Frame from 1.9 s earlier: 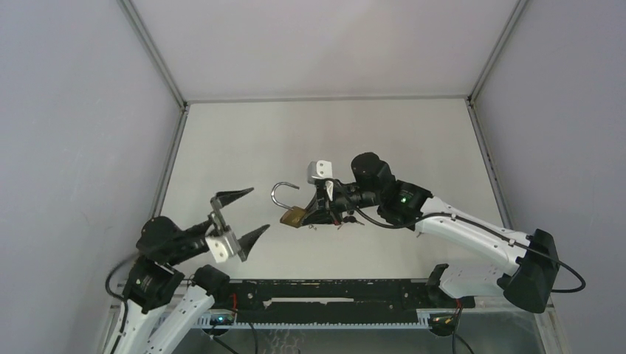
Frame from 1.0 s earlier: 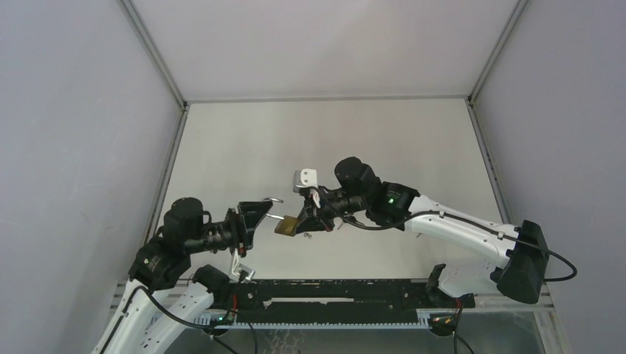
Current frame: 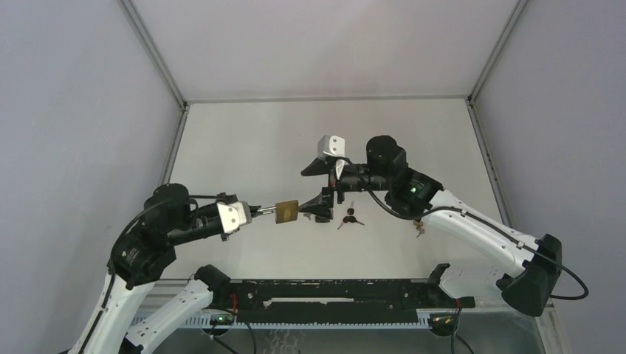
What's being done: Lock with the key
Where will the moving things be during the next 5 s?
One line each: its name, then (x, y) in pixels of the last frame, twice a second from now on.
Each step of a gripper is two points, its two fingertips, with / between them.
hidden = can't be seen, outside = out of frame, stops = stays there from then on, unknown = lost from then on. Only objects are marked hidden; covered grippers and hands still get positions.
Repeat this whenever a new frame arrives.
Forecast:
large brass padlock: (279, 211) (280, 207) (284, 208) (289, 207) (296, 208) (297, 205) (296, 200) (298, 191) (304, 180) (305, 169) (299, 164)
robot's left gripper: (264, 209)/(264, 209) (266, 209)/(266, 209) (268, 211)/(268, 211) (261, 197)/(272, 223) (265, 195)/(275, 215) (277, 205)/(277, 206) (278, 198)/(278, 198) (280, 186)/(280, 186) (291, 174)/(291, 174) (290, 167)/(290, 167) (282, 162)/(282, 162)
robot's right gripper: (297, 208)/(301, 175) (295, 221)/(295, 192) (286, 216)/(285, 210) (294, 214)/(294, 209) (302, 213)/(301, 208) (301, 212)/(300, 206) (297, 206)/(296, 200) (294, 196)/(293, 191) (303, 185)/(303, 179) (301, 175)/(300, 169) (293, 169)/(292, 162)

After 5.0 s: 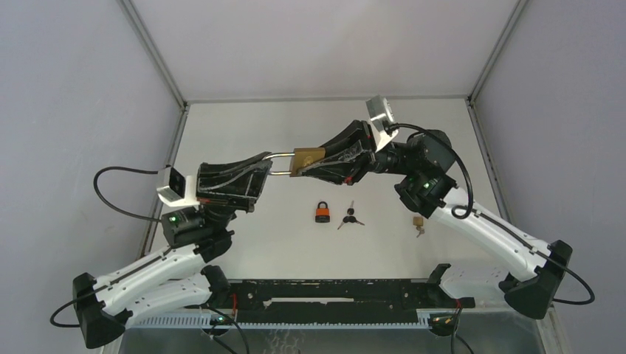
large brass padlock: (298, 163) (316, 168) (318, 179) (319, 178) (318, 187) (316, 193) (314, 200) (314, 204) (309, 212) stops
robot's left gripper: (283, 162)/(283, 162) (305, 164)/(305, 164) (311, 180)/(311, 180) (308, 174)/(308, 174) (311, 182)/(311, 184) (300, 203)/(305, 233) (298, 195)/(302, 209) (300, 202)/(300, 202) (297, 209)/(297, 209) stops
robot's right gripper: (293, 169)/(292, 162) (310, 176)/(311, 169) (318, 190)/(320, 185) (315, 183)/(316, 178) (320, 191)/(321, 185) (320, 196)/(321, 189) (316, 206)/(317, 199) (320, 218)/(321, 186) (344, 219)/(347, 189) (325, 216)/(324, 198) (323, 224)/(322, 211)

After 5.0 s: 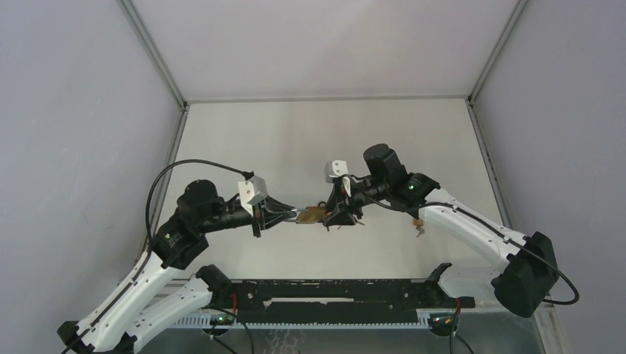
large brass padlock: (306, 214) (306, 214) (297, 207) (290, 214) (289, 218) (289, 217) (289, 217) (289, 217) (289, 220) (288, 222) (302, 212)
silver keys on a ring: (327, 222) (323, 223) (337, 211) (366, 207) (387, 193) (390, 187) (390, 180) (391, 179) hidden hidden hidden
robot's left gripper: (296, 211)/(296, 211) (297, 212)/(297, 212) (287, 203)/(287, 203) (278, 212)/(278, 212) (278, 218)/(278, 218) (278, 215)/(278, 215) (279, 215)/(279, 215) (279, 215)/(279, 215) (279, 218)/(279, 218) (279, 219)/(279, 219) (267, 190)/(285, 217)
robot's right gripper: (323, 224)/(322, 212) (319, 216)/(319, 215) (338, 210)/(338, 210) (364, 199)/(364, 199) (395, 197)/(395, 197) (396, 181)/(396, 181) (395, 171)/(399, 174) (381, 157)/(405, 158) (306, 231)/(302, 196) (292, 223)/(289, 208) (312, 189)/(312, 189)

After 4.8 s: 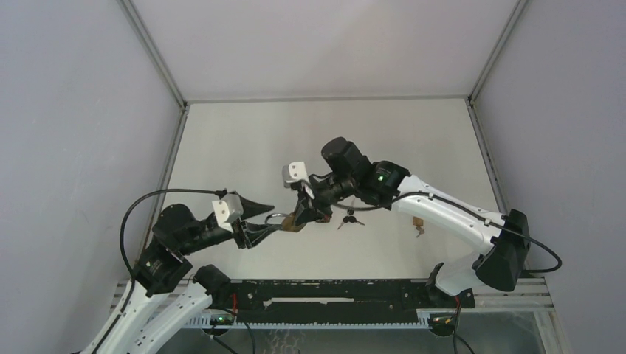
large brass padlock: (287, 223) (336, 188) (363, 175) (369, 179) stops
small long-shackle brass padlock: (420, 217) (420, 217) (420, 217) (420, 217) (420, 217) (420, 217) (420, 217) (414, 208) hidden (267, 209) (262, 207)
small padlock keys: (420, 232) (420, 232) (420, 232) (420, 232) (420, 232) (420, 232) (420, 232) (416, 220) hidden hidden hidden
robot's left gripper: (276, 206)/(282, 223) (243, 192)/(265, 191) (236, 200)/(250, 188) (235, 200)/(248, 188) (233, 198)/(244, 186) (231, 196)/(242, 185) (231, 195)/(241, 184) (231, 195)/(241, 184) (245, 189)/(259, 192) (244, 200)/(257, 231) (251, 202)/(259, 218)
robot's right gripper: (294, 216)/(294, 216) (361, 167)/(361, 167) (367, 176)/(367, 176) (373, 176)/(379, 182) (394, 166)/(419, 174) (406, 214)/(432, 218) (410, 220)/(427, 223) (414, 219)/(423, 219) (349, 184)/(356, 177) (279, 217)/(281, 206) (263, 210)/(265, 200)

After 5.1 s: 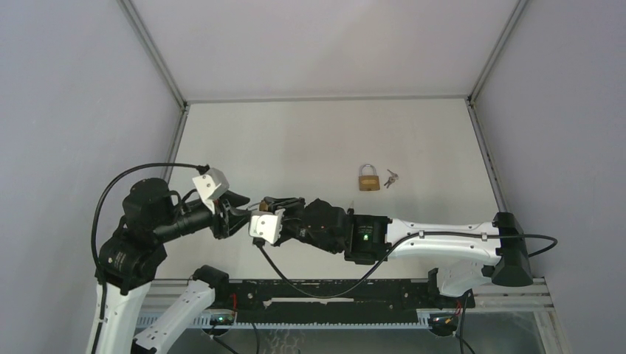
small long-shackle brass padlock: (260, 206) (259, 202) (261, 199) (264, 200) (267, 202) (279, 215) (308, 206) (316, 214) (312, 215) (307, 214) (300, 207)
robot's left gripper: (252, 198)/(259, 210) (256, 200)/(256, 200) (253, 198)/(253, 198) (256, 199)/(256, 199) (257, 200)/(257, 200) (256, 189)/(265, 217) (260, 201)/(274, 225) (255, 191)/(267, 205) (263, 197)/(272, 225) (282, 197)/(288, 228) (304, 205)/(305, 214)
robot's right gripper: (263, 210)/(265, 199) (262, 215)/(269, 188) (291, 226)/(291, 192) (277, 217)/(273, 185) (273, 208)/(270, 191) (276, 197)/(276, 196) (304, 190)/(304, 190) (310, 200)/(310, 199) (304, 203)/(304, 202) (296, 198)/(296, 197) (290, 191)/(290, 190)

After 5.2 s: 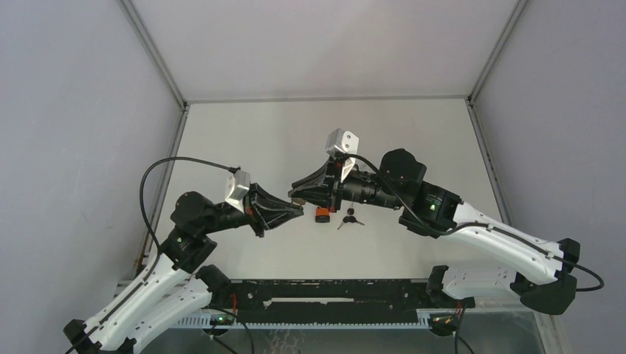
small long-shackle brass padlock: (297, 204) (295, 207) (292, 216) (290, 219) (299, 205) (303, 201) (302, 202) (302, 201) (301, 200) (299, 199) (296, 196)
robot's left gripper: (304, 209)/(304, 209) (297, 220)/(297, 220) (292, 222)/(292, 222) (291, 223)/(291, 223) (284, 208)/(291, 238) (275, 198)/(281, 223) (286, 194)/(289, 212) (288, 200)/(289, 210) (291, 206)/(291, 206) (290, 204)/(290, 204) (289, 200)/(289, 200)
robot's right gripper: (290, 189)/(291, 188) (324, 219)/(328, 183) (295, 227)/(296, 205) (294, 217)/(294, 212) (306, 201)/(306, 201) (312, 200)/(312, 200) (310, 201)/(310, 201) (309, 200)/(309, 200) (309, 199)/(309, 199) (301, 199)/(301, 199) (297, 193)/(297, 193)

